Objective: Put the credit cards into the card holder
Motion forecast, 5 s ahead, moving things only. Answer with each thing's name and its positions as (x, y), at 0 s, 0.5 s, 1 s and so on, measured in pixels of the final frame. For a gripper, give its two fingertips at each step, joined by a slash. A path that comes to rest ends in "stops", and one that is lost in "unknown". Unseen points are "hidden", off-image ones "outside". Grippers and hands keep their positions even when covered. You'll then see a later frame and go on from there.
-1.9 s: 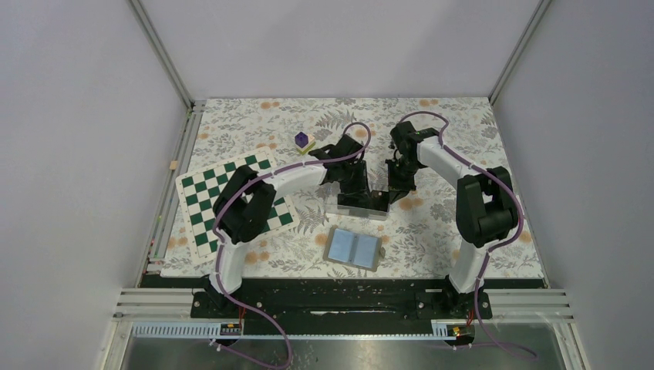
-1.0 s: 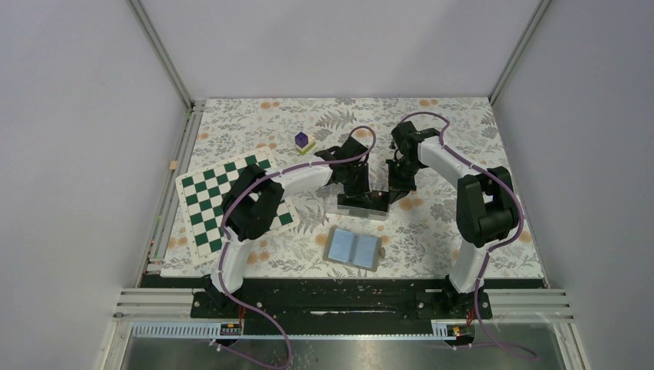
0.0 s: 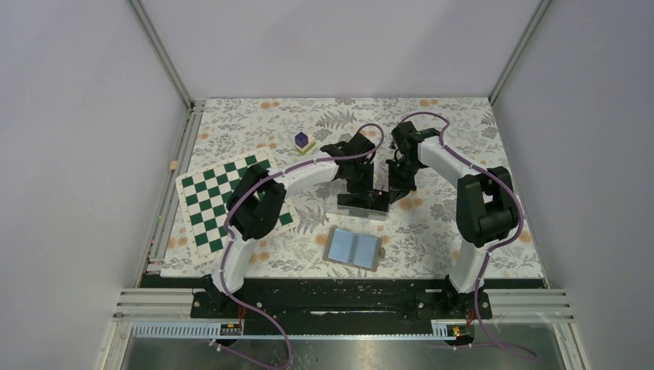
black credit card: (375, 200) (375, 200) (375, 200) (375, 200) (375, 200) (375, 200) (375, 199) (373, 194) (358, 187) (363, 198) (365, 200)
robot's left gripper: (372, 200)/(374, 200) (371, 202)/(374, 203) (371, 203)/(372, 203) (371, 202)/(374, 202) (371, 202)/(374, 203) (373, 201)/(376, 201) (383, 205)/(385, 205) (372, 196)/(372, 196) (356, 205)/(356, 204) (361, 210)/(361, 210) (362, 209)/(362, 209)
robot's right gripper: (389, 202)/(389, 202) (389, 202)/(389, 202) (389, 202)/(389, 202) (389, 202)/(389, 202) (389, 202)/(389, 203) (389, 203)/(389, 203) (389, 203)/(389, 203) (383, 195)/(395, 197) (375, 199)/(386, 204) (368, 205)/(370, 209) (367, 201)/(367, 201)

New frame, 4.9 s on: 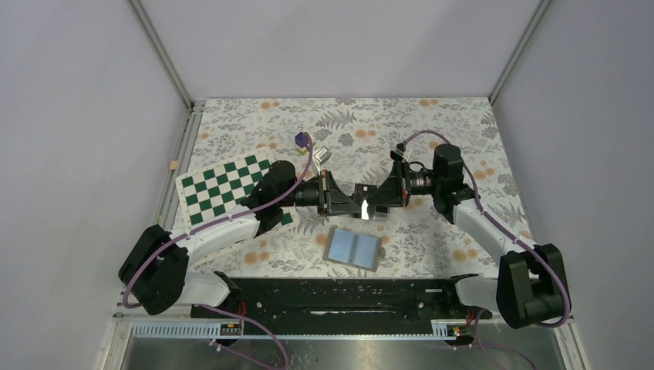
black credit card: (365, 199) (364, 208) (365, 240) (366, 241) (368, 241) (367, 243) (366, 244) (365, 247) (366, 249) (374, 252) (380, 252)
open grey and blue card holder: (354, 248) (354, 248) (354, 248) (362, 248) (363, 249) (365, 249) (366, 249) (367, 250) (369, 251) (376, 253) (380, 253)
robot's left gripper: (362, 209)/(362, 209) (347, 220)/(353, 217) (324, 250)/(328, 249) (333, 254)/(333, 254) (335, 256)/(335, 256) (336, 256)/(337, 256) (338, 257)/(338, 257) (339, 257)/(339, 257) (341, 258)/(341, 258) (343, 259)/(343, 259) (345, 257)/(347, 256)
robot's right gripper: (367, 201)/(367, 201) (367, 207)/(367, 207) (367, 239)/(367, 239) (368, 239)/(368, 239) (372, 241)/(372, 241) (366, 242)/(366, 242) (367, 245)/(367, 245) (366, 248)/(366, 248) (364, 248)/(364, 248) (366, 251)/(374, 254) (367, 249)/(381, 253)

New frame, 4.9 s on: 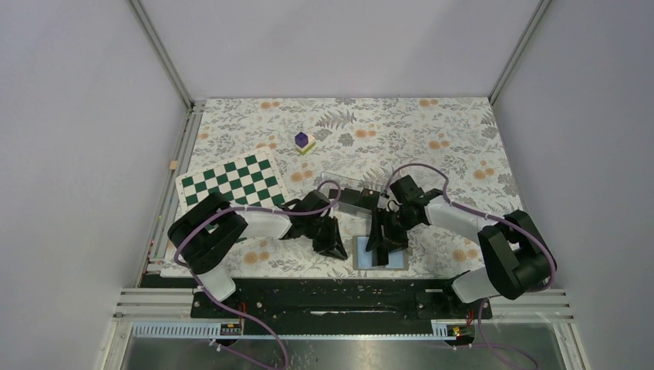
robot's left gripper: (345, 257)/(346, 257) (352, 252)/(355, 250) (354, 251)/(356, 251) (354, 251)/(358, 250) (352, 251)/(356, 250) (352, 251)/(356, 250) (353, 251)/(356, 250) (353, 251)/(357, 250) (353, 251)/(357, 250) (346, 242)/(352, 241) (351, 186)/(358, 184)
robot's right gripper: (367, 249)/(381, 253) (372, 249)/(389, 251) (372, 252)/(382, 253) (370, 251)/(384, 252) (390, 251)/(400, 252) (400, 254)/(407, 255) (401, 256)/(401, 256) (394, 250)/(394, 250) (375, 249)/(378, 250) (356, 240)/(367, 245) (373, 197)/(386, 204)

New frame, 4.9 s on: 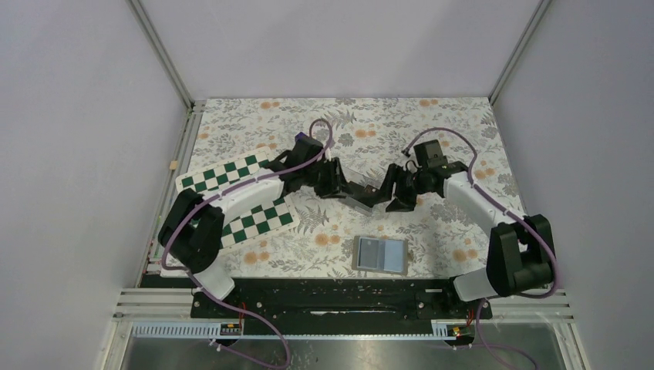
robot's left gripper: (346, 196)/(353, 194) (357, 187)/(362, 186) (362, 194)/(364, 194) (364, 194)/(366, 194) (361, 192)/(365, 192) (364, 194)/(365, 194) (365, 194)/(366, 194) (369, 191)/(369, 191) (366, 195)/(368, 195) (363, 196)/(367, 196) (368, 200)/(369, 200)

